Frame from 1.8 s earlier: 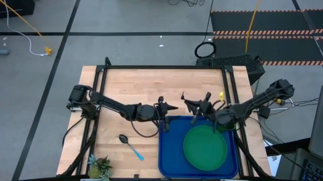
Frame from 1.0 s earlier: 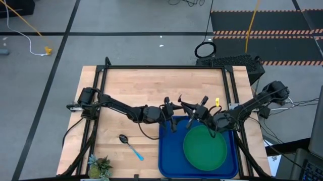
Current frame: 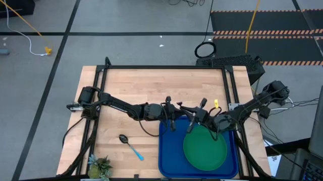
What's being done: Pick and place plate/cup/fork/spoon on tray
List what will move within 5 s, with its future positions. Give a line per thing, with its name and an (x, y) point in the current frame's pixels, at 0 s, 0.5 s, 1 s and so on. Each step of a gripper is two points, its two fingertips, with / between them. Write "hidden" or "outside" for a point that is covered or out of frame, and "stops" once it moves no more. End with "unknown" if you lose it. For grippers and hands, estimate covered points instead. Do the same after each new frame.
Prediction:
fork with light blue handle: (181, 110) (181, 113) (182, 116) (183, 118) (184, 117) (189, 113) (185, 112) (183, 112) (183, 111) stops
robot's left gripper: (186, 113)/(186, 114) (186, 121)/(186, 121) (186, 124)/(186, 124) (186, 124)/(186, 124) (186, 119)/(186, 123) (179, 114)/(180, 119) (177, 107)/(180, 112) (177, 104)/(181, 111) (179, 105)/(182, 111) (181, 108)/(183, 112) (182, 107)/(184, 112)
robot's right gripper: (180, 105)/(180, 105) (184, 117)/(185, 113) (182, 121)/(183, 116) (181, 120)/(181, 117) (182, 117)/(182, 116) (188, 110)/(188, 110) (183, 112)/(183, 112) (180, 110)/(180, 110) (182, 107)/(182, 107) (181, 105)/(181, 105) (179, 105)/(179, 105)

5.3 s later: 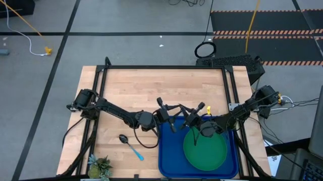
fork with light blue handle: (180, 108) (180, 108) (181, 109) (177, 111) (173, 124) (175, 135) (176, 143) (176, 144) stops
robot's left gripper: (182, 106)/(184, 110) (183, 106)/(185, 111) (183, 107)/(184, 108) (181, 109)/(181, 109) (176, 123)/(176, 124) (177, 139)/(177, 139) stops
robot's right gripper: (179, 104)/(179, 104) (179, 104)/(179, 104) (179, 104)/(179, 104) (181, 109)/(183, 107) (199, 112)/(202, 107) (204, 115)/(207, 111) (204, 115)/(207, 111) (205, 114)/(208, 109) stops

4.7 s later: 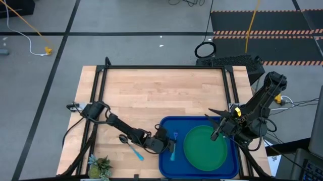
robot's left gripper: (177, 141)/(177, 141) (176, 140)/(177, 140) (174, 138)/(176, 139) (174, 140)/(176, 142) (175, 139)/(177, 142) (170, 149)/(171, 153) (169, 152)/(169, 155) (169, 153)/(170, 156) (173, 155)/(173, 159) (169, 157)/(169, 160) (170, 159)/(170, 159)

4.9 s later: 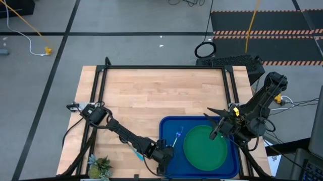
robot's left gripper: (169, 159)/(169, 159) (173, 161)/(173, 161) (176, 162)/(176, 162) (169, 149)/(169, 149) (172, 144)/(172, 144) (170, 144)/(170, 144) (169, 137)/(169, 137) (170, 129)/(170, 129) (174, 132)/(174, 133) (173, 133)/(173, 133) (171, 127)/(171, 127)

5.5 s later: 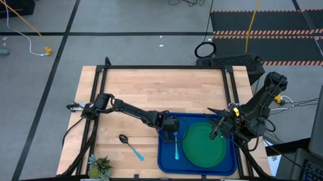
spoon with light blue handle: (131, 147) (131, 147) (131, 147) (131, 147) (131, 147) (131, 147) (131, 147) (131, 147) (131, 147) (133, 146) (141, 142)
robot's left gripper: (172, 128)/(172, 128) (174, 128)/(174, 128) (171, 128)/(171, 128) (173, 128)/(173, 128) (165, 138)/(165, 138) (148, 147)/(149, 148) (133, 146)/(134, 146) (125, 150)/(132, 150) (127, 143)/(133, 143) (133, 142)/(137, 142) (140, 141)/(141, 141)
robot's right gripper: (204, 112)/(208, 108) (204, 112)/(208, 108) (204, 112)/(208, 108) (204, 112)/(208, 108) (204, 112)/(208, 108) (204, 112)/(208, 108) (203, 116)/(206, 110) (202, 117)/(205, 112) (203, 120)/(206, 115) stops

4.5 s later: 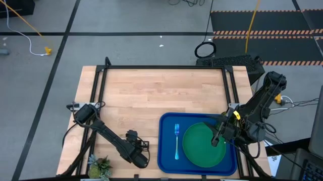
spoon with light blue handle: (133, 146) (141, 142) (149, 139) (158, 136) (166, 135) (168, 138) (168, 139) stops
robot's left gripper: (133, 142)/(137, 142) (140, 141)/(141, 141) (147, 139)/(148, 139) (160, 129)/(160, 129) (169, 132)/(169, 132) (169, 134)/(169, 134) (169, 135)/(170, 135) (169, 135)/(171, 136) (169, 133)/(171, 134) (171, 125)/(173, 127) (161, 113)/(163, 116)
robot's right gripper: (203, 120)/(206, 115) (203, 120)/(206, 115) (203, 120)/(206, 115) (203, 120)/(206, 115) (202, 121)/(205, 116) (203, 124)/(206, 118) (203, 124)/(206, 118) (203, 124)/(206, 118) (203, 124)/(206, 118) (204, 125)/(207, 120) (208, 126)/(210, 122)

